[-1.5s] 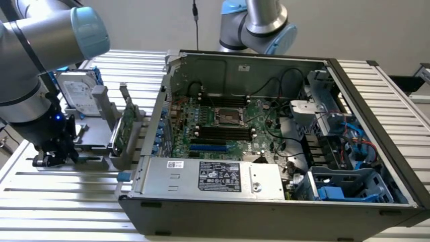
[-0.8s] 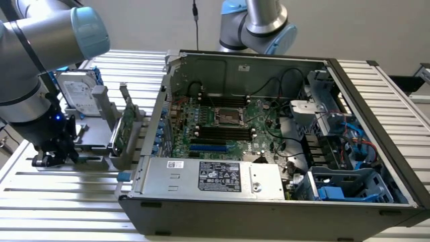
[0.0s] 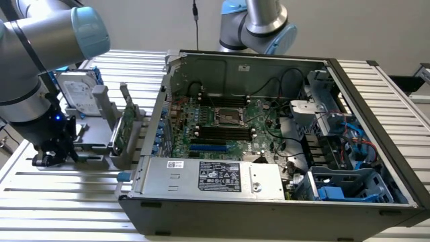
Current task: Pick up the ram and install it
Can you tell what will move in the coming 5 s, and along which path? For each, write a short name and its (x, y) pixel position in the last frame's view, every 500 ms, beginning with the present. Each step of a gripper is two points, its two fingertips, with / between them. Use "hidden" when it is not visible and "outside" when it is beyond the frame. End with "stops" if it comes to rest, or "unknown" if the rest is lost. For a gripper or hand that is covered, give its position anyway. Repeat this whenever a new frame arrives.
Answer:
green RAM stick: (70, 160) (70, 160) (69, 160) (69, 159) (68, 158) (68, 157) (66, 155) (64, 152) (59, 146) (57, 140) (58, 134)
gripper: (73, 159)/(71, 162) (73, 160)/(72, 161) (73, 160)/(72, 161) (73, 159)/(72, 161) (72, 159)/(72, 160) (72, 158)/(71, 159) (71, 156)/(70, 157) (68, 153)/(67, 154) (64, 147)/(63, 149) (60, 141)/(59, 142) (60, 134)/(59, 136)

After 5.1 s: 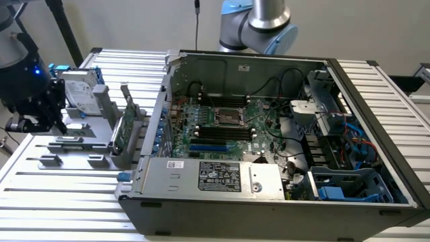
green RAM stick: (58, 132) (63, 124) (67, 116) (75, 110) (84, 105) (93, 99) (104, 96) (118, 95) (131, 94) (144, 93) (157, 93)
gripper: (60, 133)/(59, 134) (63, 125)/(62, 127) (66, 117)/(65, 119) (71, 108)/(70, 110) (78, 101)/(77, 102) (90, 98)/(90, 99) (104, 96)/(103, 97) (117, 94)/(117, 96) (131, 93)/(130, 95) (144, 93)/(143, 94) (156, 92)/(156, 94)

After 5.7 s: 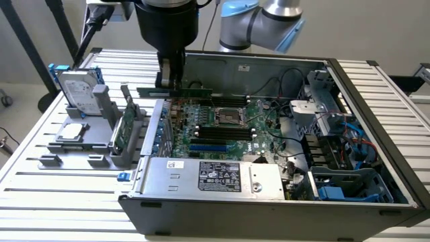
green RAM stick: (175, 93) (186, 96) (198, 99) (205, 102) (210, 100) (215, 98) (219, 95) (221, 95) (223, 96) (226, 97) (228, 98)
gripper: (174, 93)/(174, 94) (187, 96)/(186, 97) (197, 99)/(197, 101) (205, 102)/(205, 103) (209, 100)/(209, 101) (214, 97)/(214, 98) (218, 95)/(218, 96) (222, 93)/(222, 94) (225, 94)/(225, 96) (226, 97)/(226, 98) (227, 98)/(227, 99)

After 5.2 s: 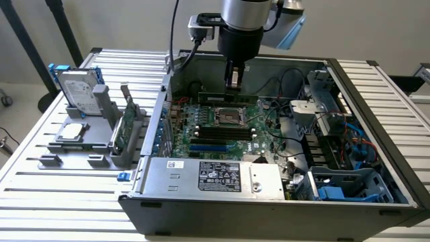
green RAM stick: (228, 98) (228, 100) (228, 102) (228, 105) (228, 108) (228, 112) (228, 115) (227, 118) (227, 121) stops
gripper: (227, 98)/(227, 99) (228, 100)/(227, 101) (228, 102)/(228, 103) (228, 105)/(228, 106) (227, 108)/(227, 109) (227, 111)/(227, 112) (227, 114)/(227, 115) (226, 117)/(226, 118) (226, 119)/(226, 121) stops

